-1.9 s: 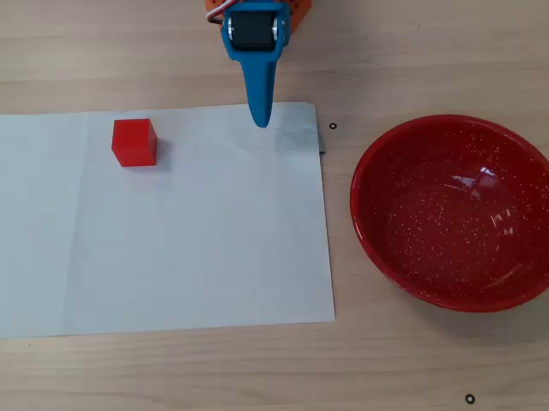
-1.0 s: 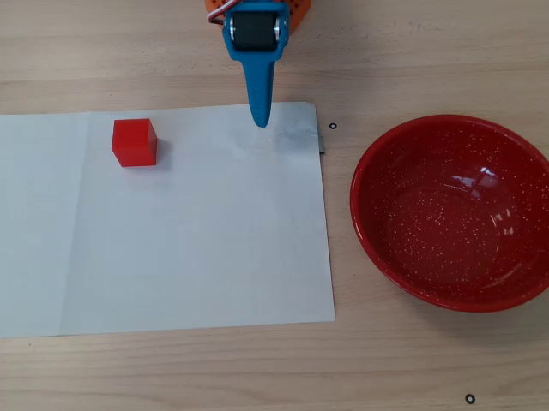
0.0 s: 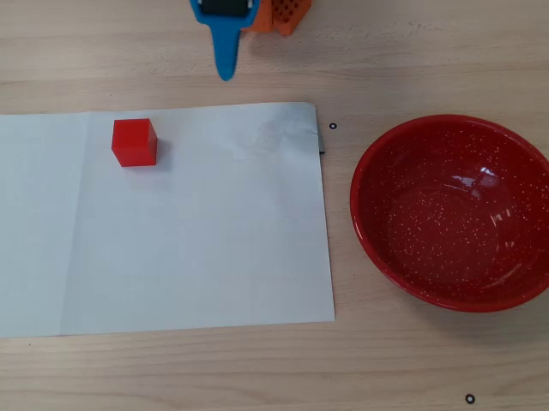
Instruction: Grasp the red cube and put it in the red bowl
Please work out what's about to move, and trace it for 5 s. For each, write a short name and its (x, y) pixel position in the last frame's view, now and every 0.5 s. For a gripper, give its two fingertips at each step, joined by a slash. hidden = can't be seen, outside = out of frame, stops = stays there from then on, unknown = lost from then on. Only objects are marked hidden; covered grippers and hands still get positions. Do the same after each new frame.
red cube: (135, 142) (135, 142) (135, 142) (135, 142) (135, 142) (135, 142) (135, 142) (135, 142) (145, 138) (159, 133) (172, 129)
blue gripper: (226, 80)/(226, 74) (180, 64)/(184, 57) (129, 93)/(138, 64) (102, 142)/(124, 71) (113, 179)/(126, 96) (129, 197)/(132, 116) (131, 205)/(132, 124) (137, 193)/(131, 125) (147, 181)/(143, 122) (158, 170)/(157, 117) (169, 158)/(171, 113)

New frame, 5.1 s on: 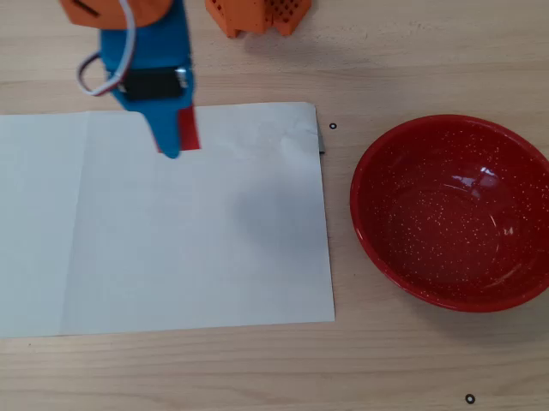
red cube: (175, 128) (302, 143) (430, 159) (472, 244) (469, 206) stops
blue gripper: (172, 156)/(174, 112) (309, 173)/(294, 130) (446, 189)/(414, 147) (509, 234)/(449, 192) (443, 174)/(438, 169) (329, 87)/(329, 82) (260, 67)/(260, 62) (258, 118)/(258, 113) (260, 133)/(260, 128) (259, 128)/(259, 123) (259, 126)/(259, 121)

